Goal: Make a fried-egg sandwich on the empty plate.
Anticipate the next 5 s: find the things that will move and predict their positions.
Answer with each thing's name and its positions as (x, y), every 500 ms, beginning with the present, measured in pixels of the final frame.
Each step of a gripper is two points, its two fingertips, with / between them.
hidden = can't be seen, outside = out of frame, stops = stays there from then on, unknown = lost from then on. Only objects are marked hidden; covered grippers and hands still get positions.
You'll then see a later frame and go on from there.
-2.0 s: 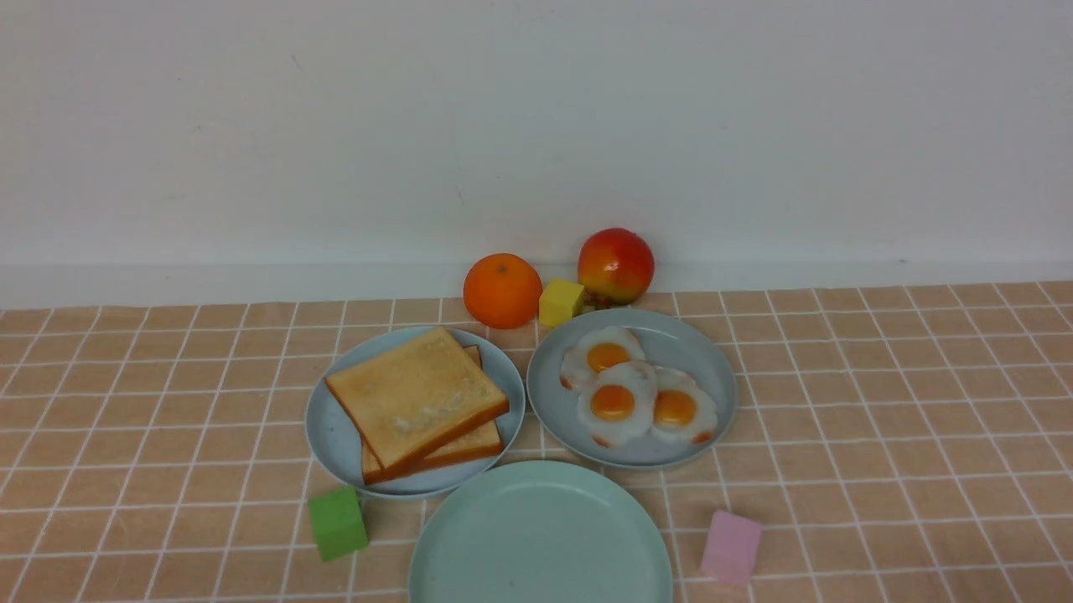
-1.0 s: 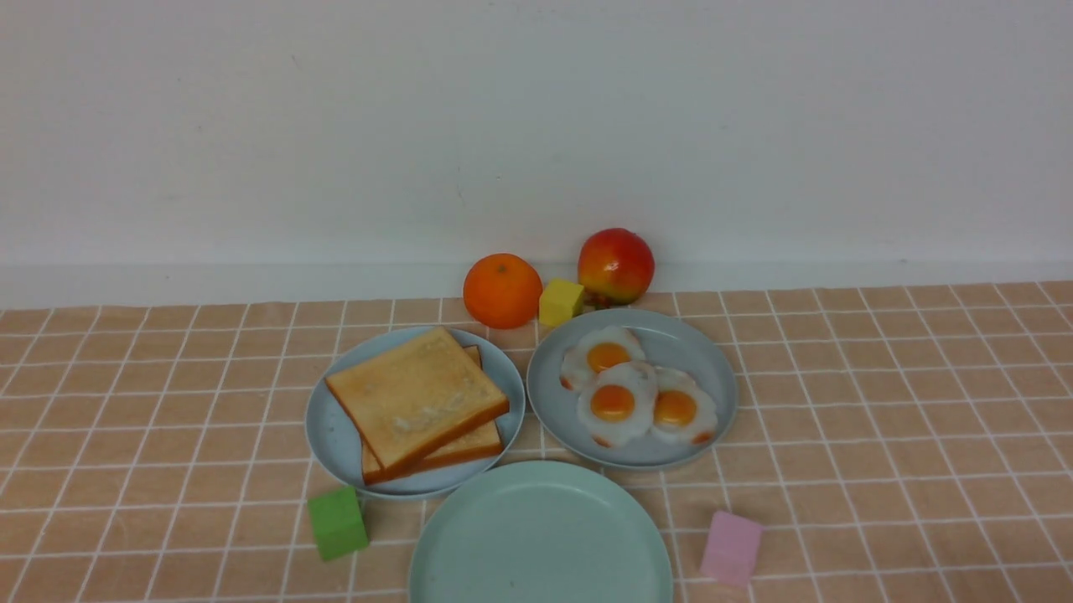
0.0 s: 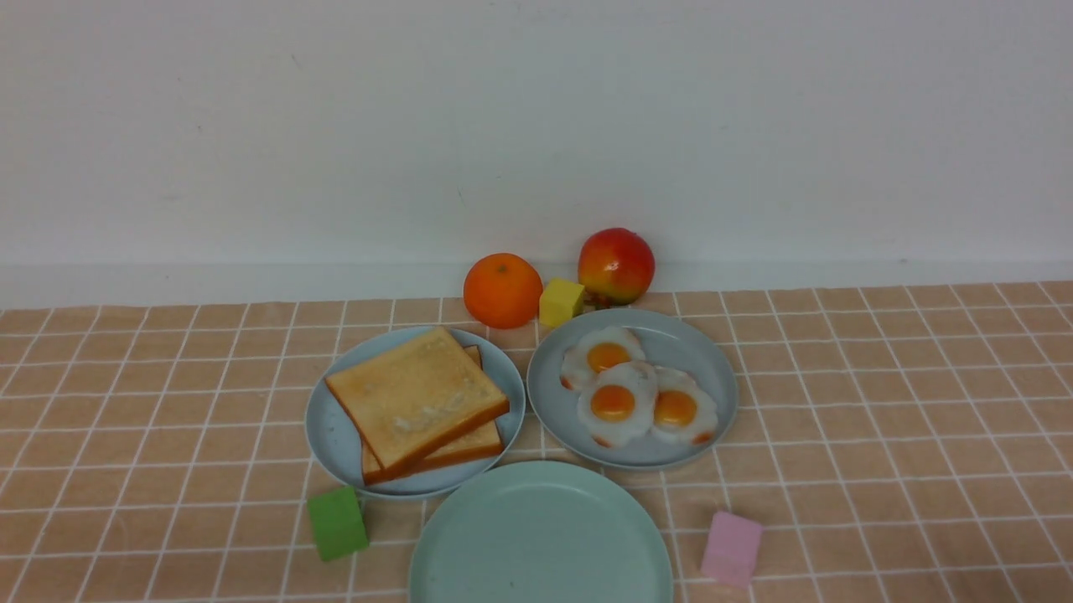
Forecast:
slice of toast: (418, 397) (418, 397) (418, 397) (418, 397) (418, 397) (418, 395) (420, 392) (428, 386) (496, 464) (541, 535) (539, 555)
robot's left gripper: outside outside outside (108, 365)/(137, 334) (306, 379)/(336, 353) (342, 422)/(391, 392) (356, 410)/(379, 395) (347, 301)/(360, 294) (444, 444)/(454, 436) (469, 517)/(498, 502) (388, 445)/(452, 426)
robot's right gripper: outside outside outside (933, 395)/(973, 399) (800, 480)/(832, 474) (802, 491)/(835, 485) (802, 494)/(835, 488) (805, 500)/(838, 493) (805, 500)/(838, 494) (805, 500)/(838, 493) (811, 478)/(851, 470)

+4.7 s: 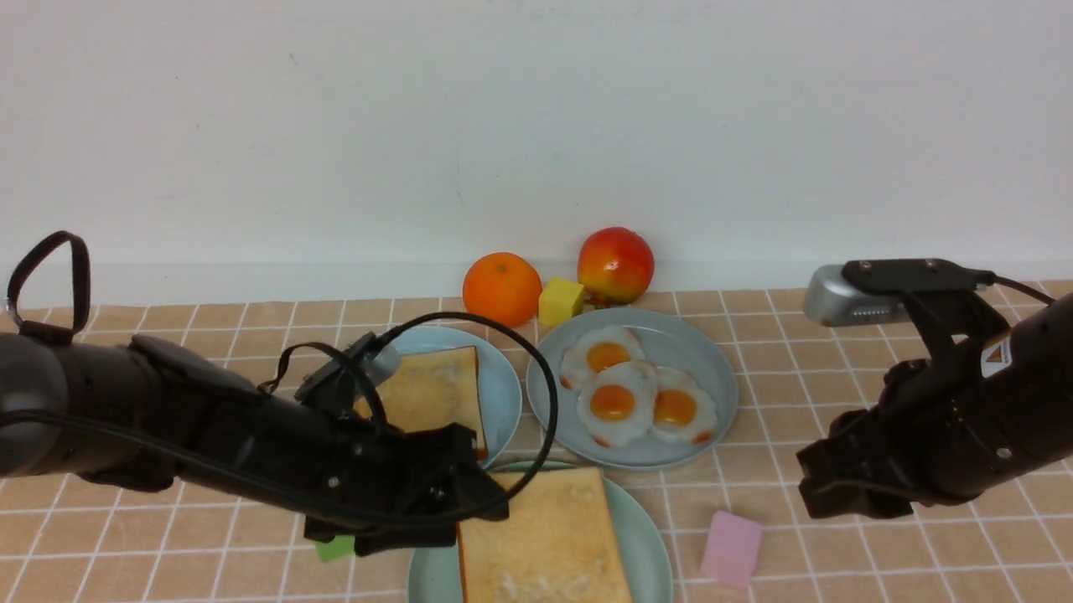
fried egg: (615, 402) (615, 402) (616, 402) (617, 402) (618, 402) (615, 415) (570, 477) (525, 540) (518, 554) stops
robot's left gripper: (459, 530)/(505, 508) (361, 356)/(427, 347) (429, 406)/(429, 406) (453, 441)/(453, 442) (453, 440)/(453, 440) (453, 441)/(453, 441) (372, 459)/(373, 459) (360, 458)/(363, 459) (289, 406)/(327, 401) (346, 412)/(389, 401) (358, 438)/(390, 429)
robot's right gripper: (806, 499)/(839, 492) (790, 412)/(846, 402) (691, 338)/(743, 336) (638, 366)/(674, 368) (631, 381)/(656, 383) (666, 346)/(675, 346) (630, 397)/(638, 396) (536, 505)/(550, 505) (647, 387)/(694, 378) (725, 500)/(778, 470) (732, 529)/(784, 497)

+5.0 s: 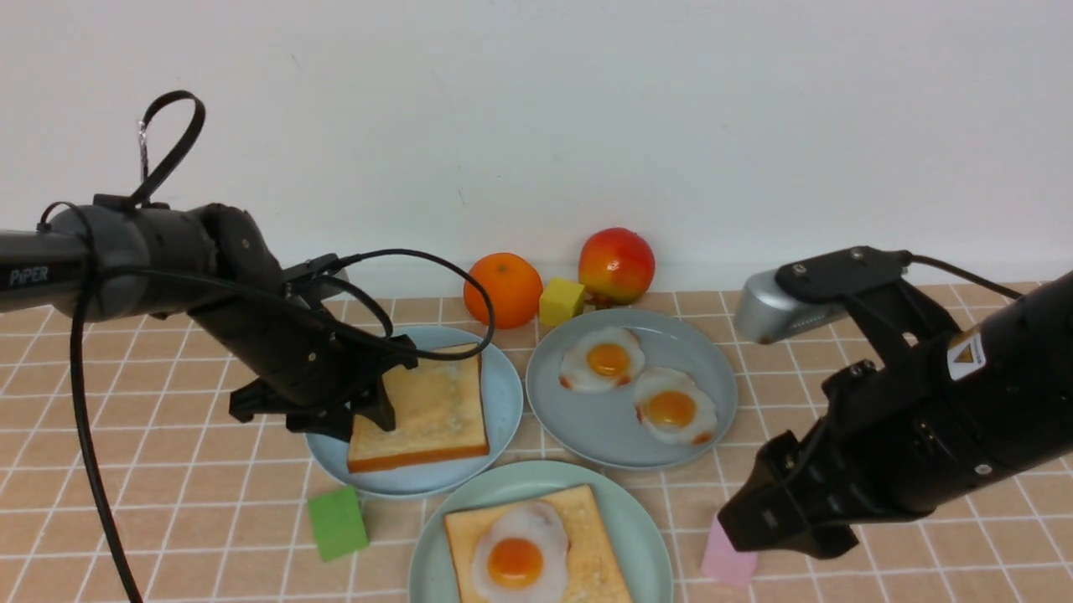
slice of toast: (418, 409) (471, 350) (567, 504) (561, 528) (518, 541) stops
robot's left gripper: (358, 438)/(390, 429) (411, 365)/(414, 364) (506, 527)/(509, 526) (503, 548)/(507, 546) (453, 583)/(458, 580) (442, 599)/(472, 584) (344, 547)/(415, 522) (238, 517)/(238, 517) outside outside outside
robot's right gripper: (732, 529)/(784, 497) (732, 531)/(785, 499) (751, 560)/(798, 522) (766, 553)/(798, 528) (763, 543)/(794, 520) (763, 537)/(794, 513) (813, 486)/(836, 470) outside outside outside outside

